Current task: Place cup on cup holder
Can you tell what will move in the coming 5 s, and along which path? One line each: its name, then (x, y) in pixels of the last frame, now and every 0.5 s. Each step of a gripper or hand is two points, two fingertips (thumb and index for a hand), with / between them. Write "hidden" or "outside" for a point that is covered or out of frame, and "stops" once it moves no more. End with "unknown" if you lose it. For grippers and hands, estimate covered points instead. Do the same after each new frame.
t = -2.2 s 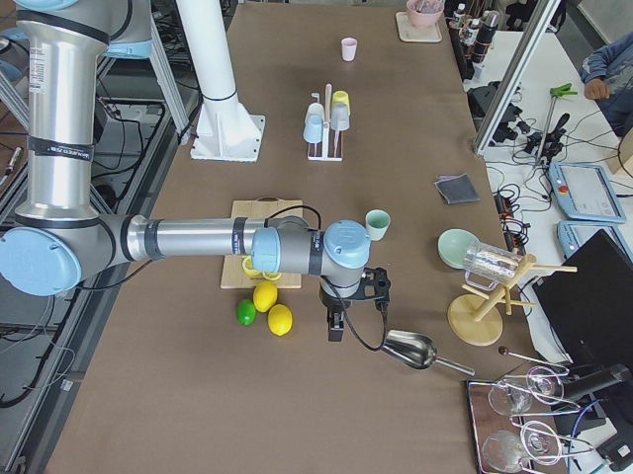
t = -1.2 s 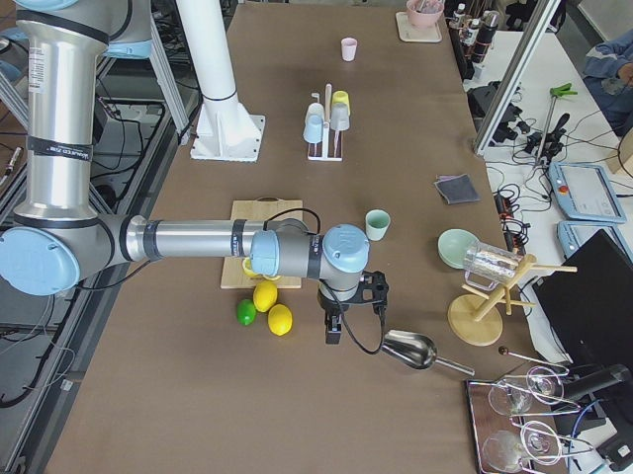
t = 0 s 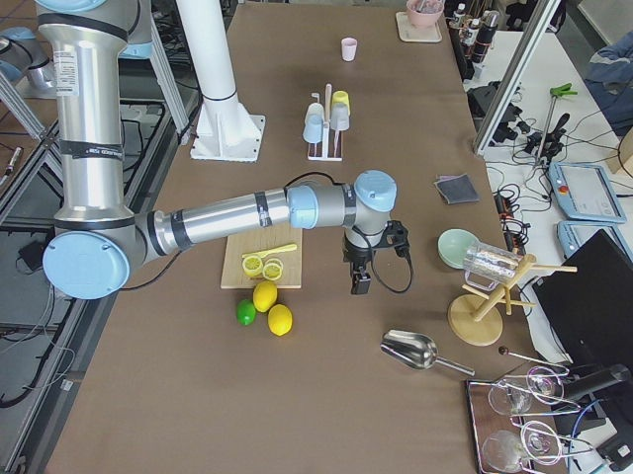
robot's left gripper: outside/(365, 5) (372, 13)/(372, 22) (380, 27)/(378, 37) (375, 39)/(370, 48) (368, 41)/(363, 50) (364, 44)/(360, 52) (360, 50)/(356, 59) (355, 54)/(350, 62) stops
robot's right gripper: (347, 263)/(355, 292) (357, 220)/(370, 243) (363, 202)/(377, 222) (378, 193)/(395, 212) (386, 187)/(406, 201) (385, 191)/(408, 201) (374, 202)/(399, 210) (371, 208)/(396, 216) (369, 215)/(393, 223) (366, 218)/(391, 225) (365, 221)/(390, 228)

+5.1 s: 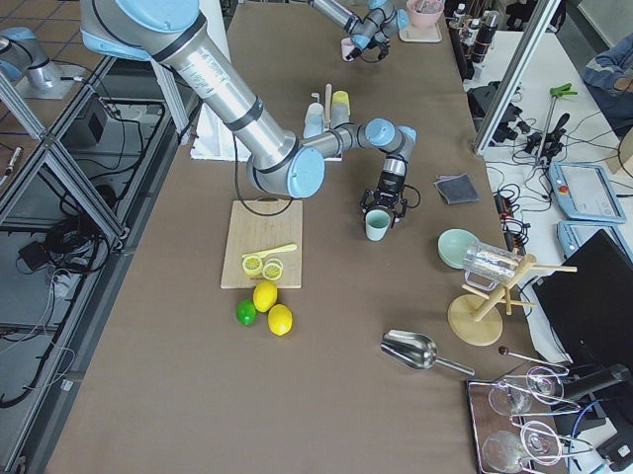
mint green cup: (377, 225) (377, 225) (377, 226) (376, 227) (377, 228) (381, 227) (388, 225) (395, 223) (387, 225) (370, 229) (363, 219)
pink cup: (349, 49) (348, 48) (358, 40) (368, 30) (380, 22) (396, 23) (397, 28) (398, 33) (382, 39) (353, 44) (335, 54)
person's hand: (629, 79)/(629, 86) (629, 79)/(629, 86) (627, 73)/(625, 79) (625, 65)/(620, 72) (623, 59)/(616, 65) outside outside outside outside outside outside
robot's left gripper: (351, 54)/(346, 61) (349, 55)/(345, 60) (354, 46)/(351, 51) (369, 28)/(363, 33) (384, 26)/(378, 33) (403, 26)/(396, 34) (414, 37)/(406, 44) (415, 34)/(405, 40) (396, 38)/(385, 42) (359, 40)/(346, 41) (339, 50)/(326, 53)
robot's right gripper: (364, 222)/(389, 229) (362, 227)/(387, 234) (359, 232)/(384, 239) (359, 234)/(384, 241) (363, 237)/(383, 242) (368, 237)/(388, 242) (377, 237)/(397, 244) (384, 231)/(404, 238) (380, 225)/(400, 233) (359, 228)/(374, 241) (359, 218)/(374, 232)

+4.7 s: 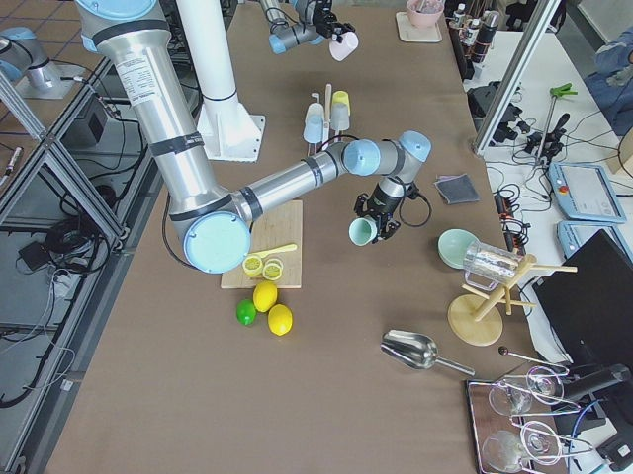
mint green cup: (364, 230) (362, 213) (361, 196) (363, 177) (363, 130) (364, 83) (359, 81) (353, 91) (347, 101) (347, 98) (346, 95)
pink cup: (343, 45) (331, 58) (320, 69) (320, 71) (319, 75) (317, 79) (316, 81) stops
robot's left gripper: (352, 42)/(338, 44) (333, 56)/(319, 59) (331, 63)/(318, 69) (332, 69)/(319, 76) (332, 73)/(320, 80) (331, 74)/(318, 81) (328, 78)/(315, 85) stops
robot's right gripper: (358, 226)/(372, 240) (358, 210)/(374, 223) (355, 188)/(373, 199) (360, 148)/(378, 158) (361, 105)/(379, 114) (364, 66)/(381, 75) (351, 70)/(367, 78) (346, 84)/(362, 88) (342, 93)/(359, 96) (345, 93)/(363, 96) (347, 87)/(365, 88)

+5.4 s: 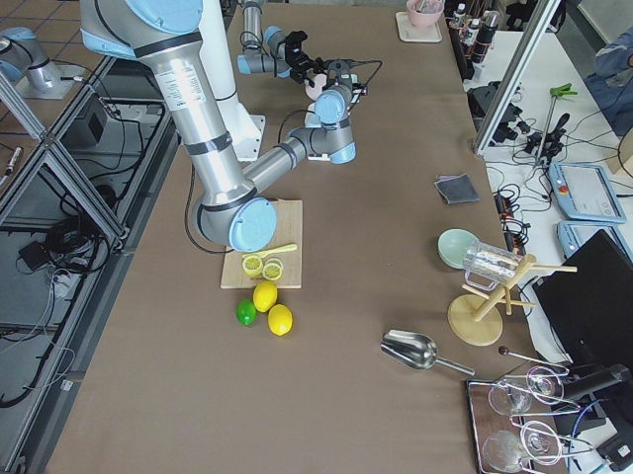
mint green cup: (346, 93) (345, 101) (343, 109) hidden hidden hidden hidden hidden hidden hidden (342, 130)
pink cup: (316, 86) (316, 94) (315, 101) stops
robot's left gripper: (328, 80)/(315, 86) (330, 76)/(314, 85) (331, 74)/(313, 83) (343, 56)/(326, 65) (367, 34)/(350, 47) (399, 22)/(383, 33) (413, 24)/(400, 33) (408, 19)/(398, 26) (388, 24)/(380, 31) (374, 18)/(368, 27) outside/(361, 6)
robot's right gripper: (341, 84)/(360, 84) (333, 87)/(351, 86) (334, 91)/(352, 91) (338, 94)/(355, 94) (337, 98)/(354, 98) (334, 100)/(351, 100) (333, 101)/(350, 100) (330, 101)/(352, 101) (329, 101)/(353, 101) (330, 97)/(354, 100) (344, 98)/(366, 110)

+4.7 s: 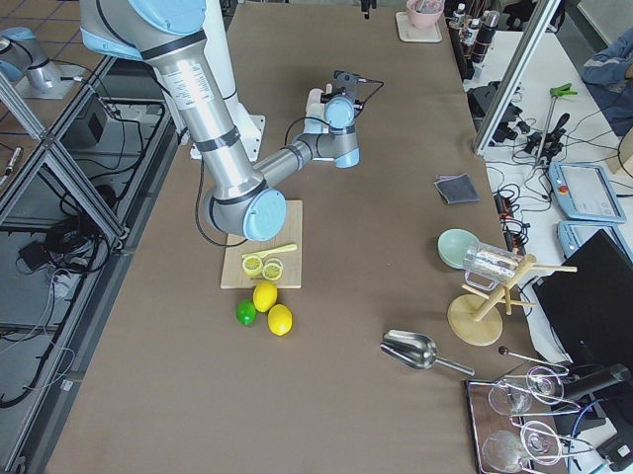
robot's left gripper: (373, 11)/(366, 20) outside/(359, 2) outside/(349, 1) stops
robot's right gripper: (332, 95)/(356, 101) (351, 105)/(373, 120) (368, 141)/(378, 167) (361, 201)/(362, 231) (344, 258)/(339, 289) (328, 308)/(326, 342) (322, 321)/(319, 356) (321, 326)/(317, 360) stops

